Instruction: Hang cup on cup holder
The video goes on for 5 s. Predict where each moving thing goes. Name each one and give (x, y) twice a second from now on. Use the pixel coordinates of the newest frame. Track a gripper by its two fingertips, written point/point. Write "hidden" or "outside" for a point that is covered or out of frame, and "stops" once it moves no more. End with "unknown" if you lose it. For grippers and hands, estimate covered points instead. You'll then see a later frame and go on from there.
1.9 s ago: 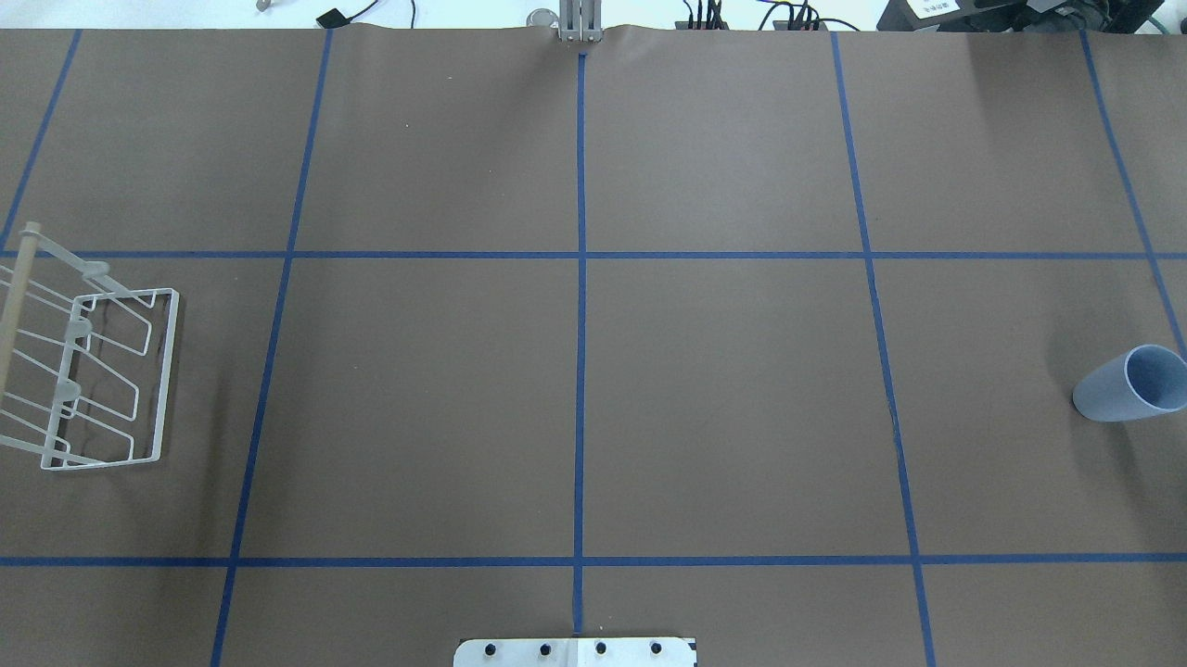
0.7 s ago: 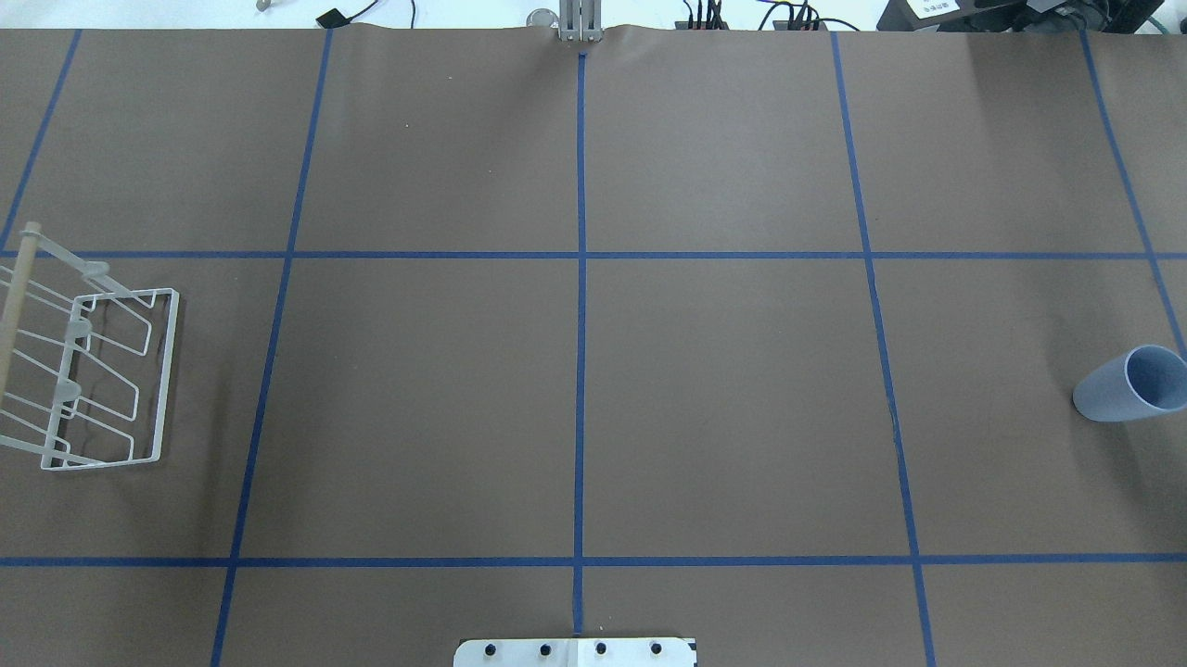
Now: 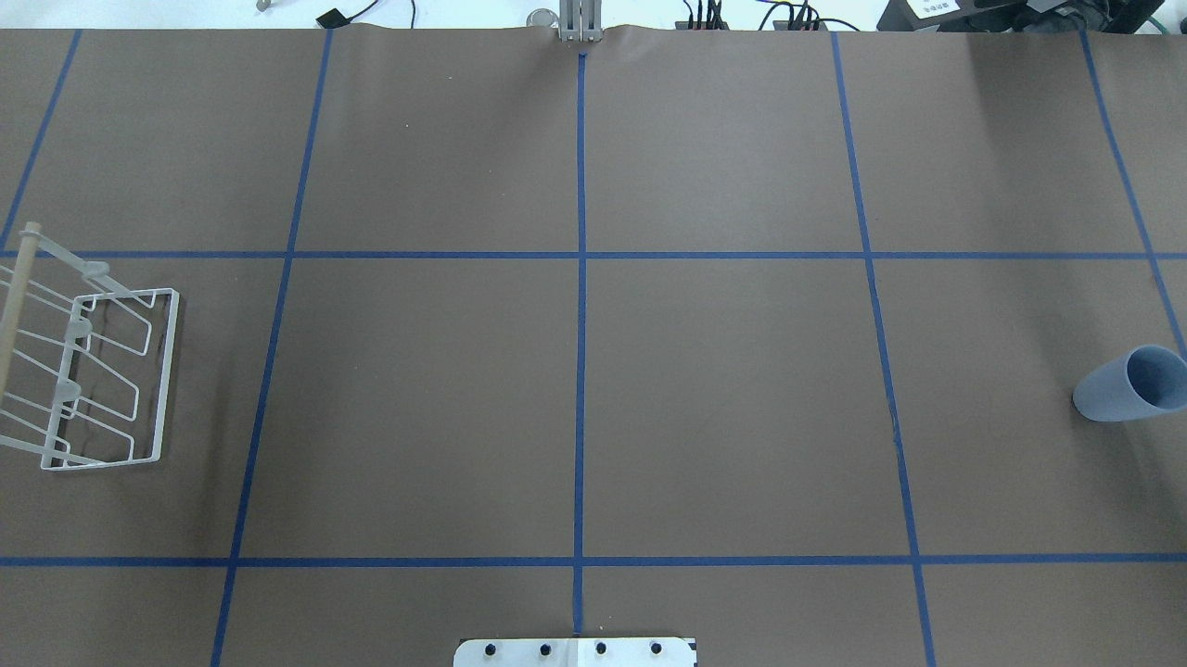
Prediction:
light blue cup: (1131, 384) (1131, 384) (1131, 384) (1131, 384) (1131, 384) (1128, 379) (1121, 345) (1091, 247) (1035, 173) (999, 142) (974, 143)
robot's left gripper: outside outside outside outside outside outside outside outside outside (84, 105)/(124, 100) (251, 154)/(276, 110)
robot's right gripper: outside outside outside outside (1177, 372)/outside (1165, 378)/(1183, 366) (1169, 349)/(1171, 348) (1151, 248)/(1154, 247) (1082, 159)/(1084, 158) (1053, 135)/(1055, 134) (1026, 136)/(1027, 136)

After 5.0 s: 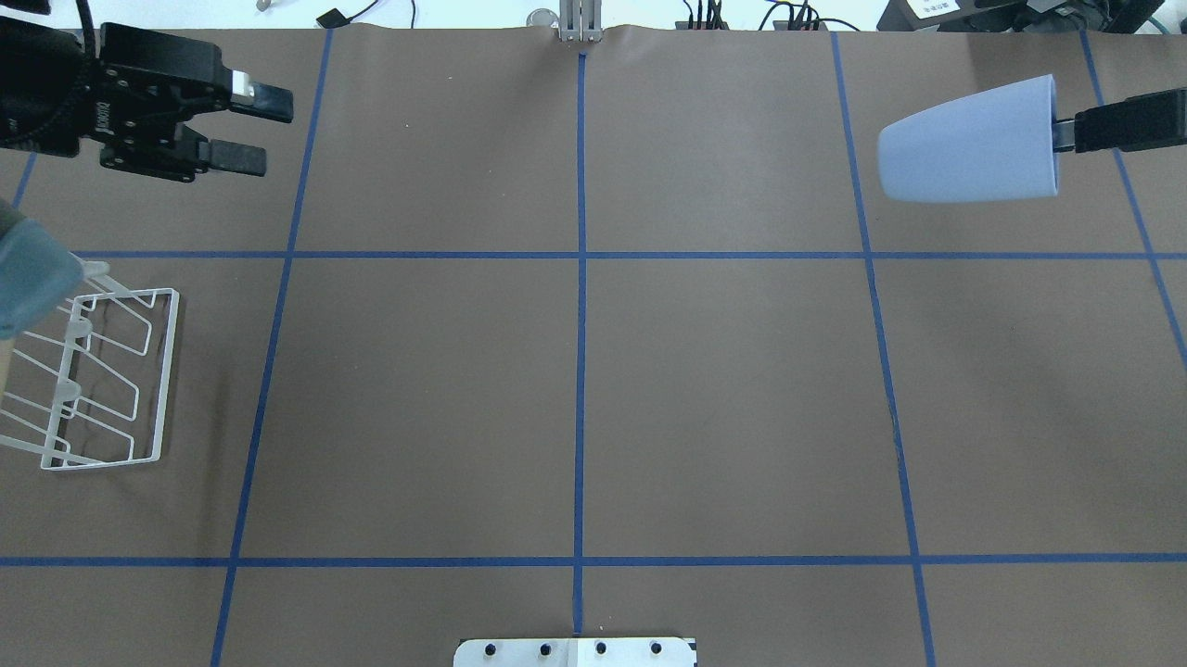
light blue cup: (974, 143) (871, 196) (746, 258) (683, 327) (636, 374) (629, 369) (621, 363) (614, 367) (604, 368) (595, 370) (585, 369)
robot's left gripper: (251, 154)/(276, 110) (395, 226)/(400, 148) (496, 305)/(495, 216) (527, 342)/(526, 255) (535, 356)/(536, 271) (542, 381)/(545, 301) (548, 399)/(551, 321) (559, 402)/(561, 333) (557, 390)/(552, 334) (554, 390)/(547, 336) (543, 390)/(536, 337)
robot's right gripper: (1026, 136)/(1027, 136) (913, 185)/(912, 185) (776, 243)/(775, 243) (694, 331)/(694, 330) (663, 358)/(662, 356) (654, 349)/(654, 348) (649, 347)/(649, 346) (645, 350)/(645, 348) (633, 363)/(632, 352) (689, 389)/(683, 355) (794, 338)/(796, 318)

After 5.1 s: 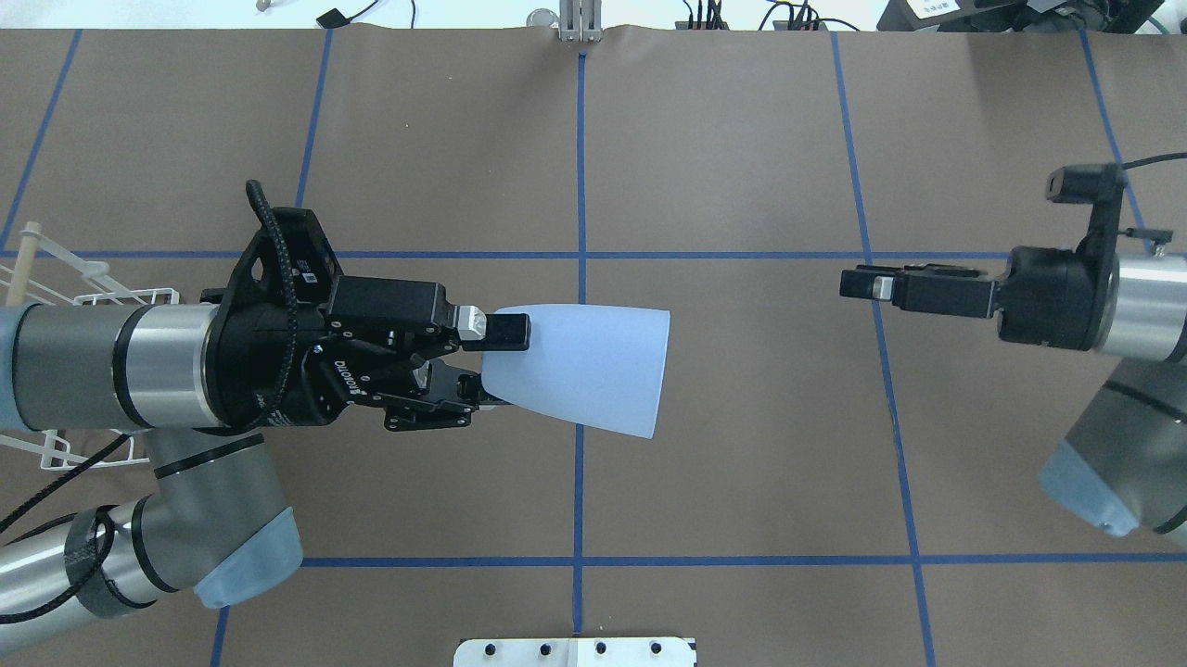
light blue cup: (581, 367) (563, 334) (467, 309) (359, 285) (250, 261) (171, 243) (92, 224) (56, 208) (77, 198) (79, 204) (71, 220)
robot's left gripper: (539, 388)/(532, 336) (521, 359)/(519, 321) (478, 278)/(496, 246) (369, 251)/(411, 231) (204, 248)/(266, 251) (71, 247)/(139, 266) outside/(61, 231) outside/(49, 200) (24, 156)/(82, 179) (29, 176)/(85, 196) (22, 191)/(77, 211)
robot's right gripper: (825, 303)/(835, 291) (971, 198)/(1008, 206) (1105, 194)/(1163, 188) outside outside outside stops

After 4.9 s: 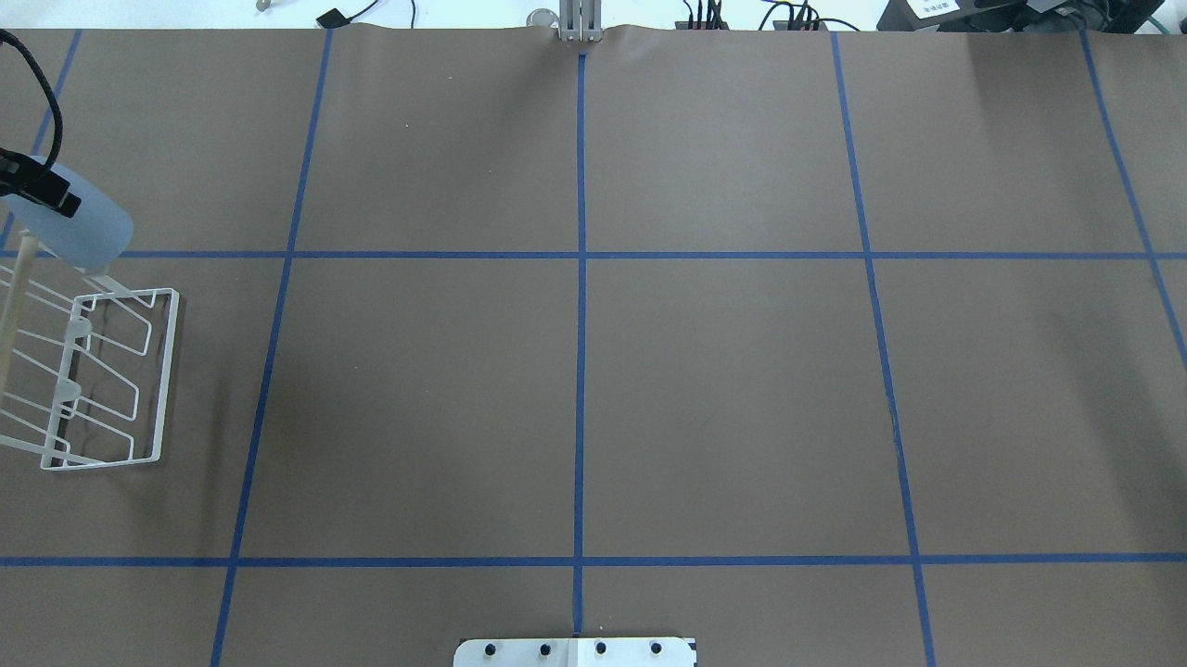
light blue cup: (71, 217) (72, 227) (75, 235) (90, 241) (108, 248) (125, 256) (134, 269) stops
robot's left gripper: (24, 186)/(79, 206) (24, 202)/(78, 220) (26, 209)/(79, 226) (37, 212)/(88, 229) (82, 227)/(131, 241) (91, 233)/(139, 247) (85, 221)/(149, 241) (25, 168)/(97, 191) outside outside outside

